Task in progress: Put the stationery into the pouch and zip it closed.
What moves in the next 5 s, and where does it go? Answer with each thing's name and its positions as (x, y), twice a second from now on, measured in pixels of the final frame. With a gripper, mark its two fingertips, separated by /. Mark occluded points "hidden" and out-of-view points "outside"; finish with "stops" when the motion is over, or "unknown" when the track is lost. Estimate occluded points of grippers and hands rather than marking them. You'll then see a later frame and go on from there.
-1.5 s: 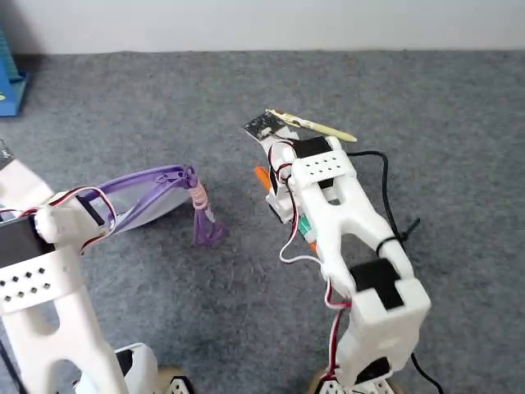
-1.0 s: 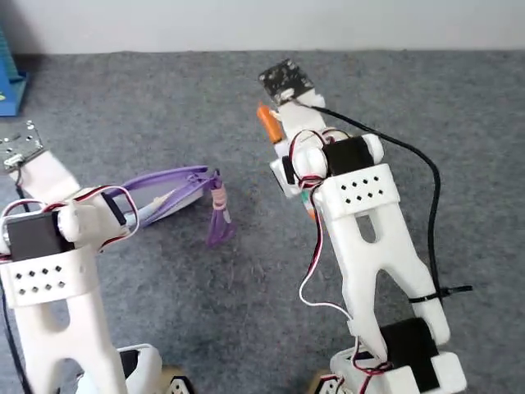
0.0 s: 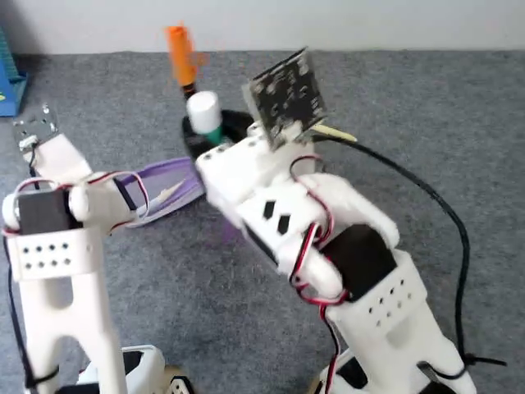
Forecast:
orange and black marker: (196, 107) (160, 107) (123, 108) (132, 122) (263, 125) (299, 193) (302, 211) stops
green and white glue stick: (213, 130) (180, 131) (148, 132) (154, 137) (273, 136) (302, 203) (306, 228) (325, 235) (327, 234) (328, 232) (317, 224)
left gripper: (112, 199)/(116, 203) (113, 195)/(116, 198) (114, 190)/(117, 193) stops
right gripper: (186, 120)/(221, 114) (154, 124)/(188, 116) (122, 128)/(155, 118) (131, 135)/(162, 126) (254, 136)/(281, 126) (290, 195)/(310, 188) (293, 212)/(316, 206) (305, 217)/(332, 208) (309, 216)/(333, 209) (313, 216)/(333, 210) (304, 210)/(322, 204)

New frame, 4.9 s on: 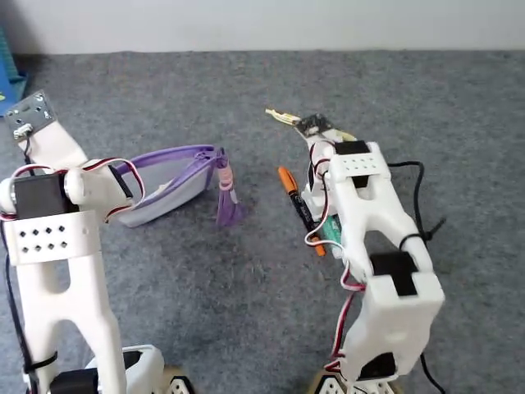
orange and black marker: (301, 212) (301, 212) (301, 212) (301, 212) (301, 212) (301, 212) (301, 212) (300, 210) (301, 200) (308, 168) (301, 156)
green and white glue stick: (330, 231) (268, 198) (205, 166) (161, 152) (155, 165) (144, 193) stops
right gripper: (317, 216)/(334, 211) (252, 186)/(274, 177) (187, 155)/(213, 144) (139, 144)/(169, 129) (159, 155)/(188, 142) (268, 172)/(305, 164) (282, 183)/(313, 174) (282, 188)/(304, 181) (287, 180)/(296, 176) (292, 142)/(302, 138) (283, 126)/(298, 121)

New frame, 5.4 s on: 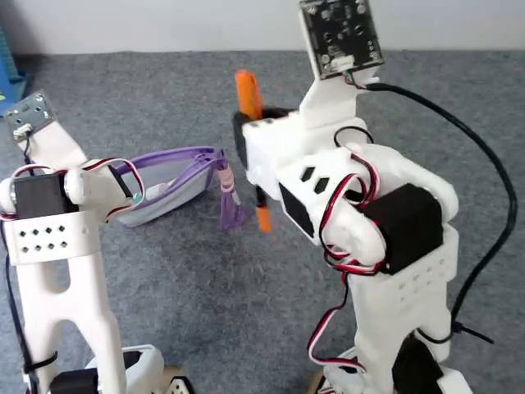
orange and black marker: (255, 152) (207, 114) (172, 137) (156, 171) (151, 194) (151, 194) (153, 195) (157, 191) (162, 187) (166, 186) (167, 185)
right gripper: (238, 116)/(261, 110) (193, 78)/(217, 75) (160, 111)/(181, 107) (151, 155)/(184, 144) (191, 149)/(244, 140) (226, 122)/(232, 121) (167, 162)/(173, 158) (172, 173)/(178, 170) (183, 175)/(189, 172) (277, 126)/(283, 124) (309, 128)/(325, 119)

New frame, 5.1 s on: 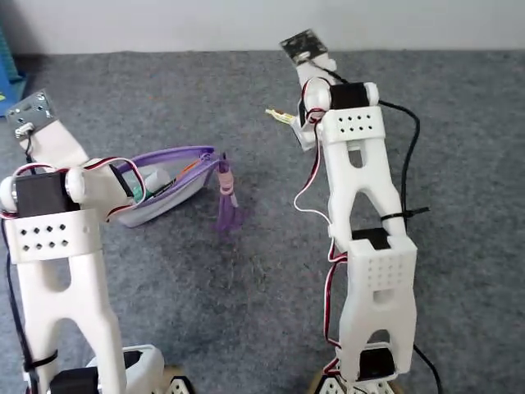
pale yellow pen: (312, 126) (312, 126) (311, 127) (313, 151) (299, 179) (297, 182) (298, 174) (301, 152) (286, 129) (204, 105) (167, 87)
right gripper: (312, 131)/(330, 120) (308, 140)/(324, 123) (313, 133)/(318, 125) (311, 154)/(317, 148) (291, 179)/(298, 172) (287, 177)/(294, 171) (285, 165)/(293, 159) (289, 137)/(298, 132) (272, 108)/(285, 103) (187, 75)/(209, 72) (151, 57)/(172, 57)

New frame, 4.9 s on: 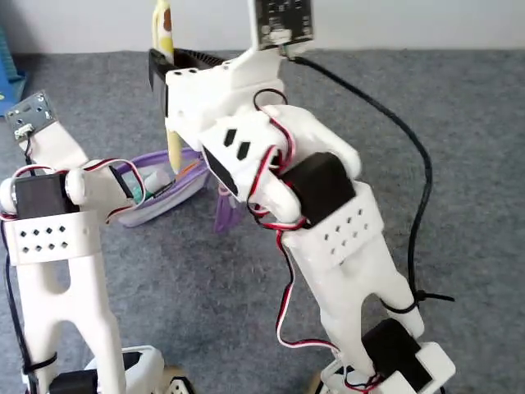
orange and black marker: (167, 185) (166, 188) (165, 194) (164, 200) (165, 197) hidden hidden hidden hidden hidden hidden
pale yellow pen: (168, 83) (163, 102) (176, 126) (189, 150) (174, 186) (147, 185) stops
right gripper: (152, 53)/(173, 52) (148, 76)/(167, 76) (164, 106)/(184, 105) (181, 135)/(202, 134) (181, 181)/(197, 176) (152, 176)/(177, 165) (190, 180)/(214, 170) (246, 190)/(267, 181) (247, 200)/(273, 188) (216, 182)/(244, 166) (212, 173)/(235, 160)

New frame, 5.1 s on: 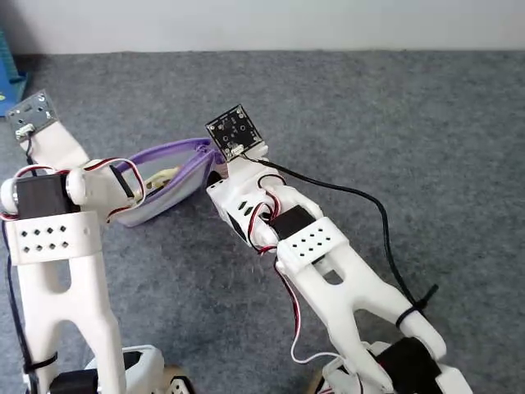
purple mesh zipper pouch: (158, 181) (158, 181) (158, 181) (158, 181) (165, 182) (214, 178) (278, 184) (316, 201) (332, 182) (338, 176) (341, 171)
orange and black marker: hidden hidden hidden hidden hidden (209, 184) (254, 170) hidden (322, 182) hidden (330, 176)
pale yellow pen: (145, 185) (145, 185) (145, 185) (145, 185) (152, 186) (202, 178) (266, 183) (292, 209) hidden hidden hidden
left gripper: (112, 187)/(116, 190) (112, 187)/(116, 190) (112, 187)/(116, 190) (112, 187)/(116, 190) (119, 187)/(122, 190) (175, 176)/(200, 183) (234, 157)/(298, 169) (239, 165)/(308, 180) (234, 201)/(293, 223) (243, 204)/(295, 227) (266, 193)/(310, 217)
right gripper: (212, 172)/(235, 160) (214, 168)/(227, 162) (214, 167)/(226, 161) (217, 167)/(230, 161) (226, 175)/(240, 169) (257, 222)/(275, 214) (274, 255)/(293, 246) (284, 243)/(303, 235) (307, 210)/(327, 204) (317, 198)/(339, 192) (319, 200)/(340, 194)

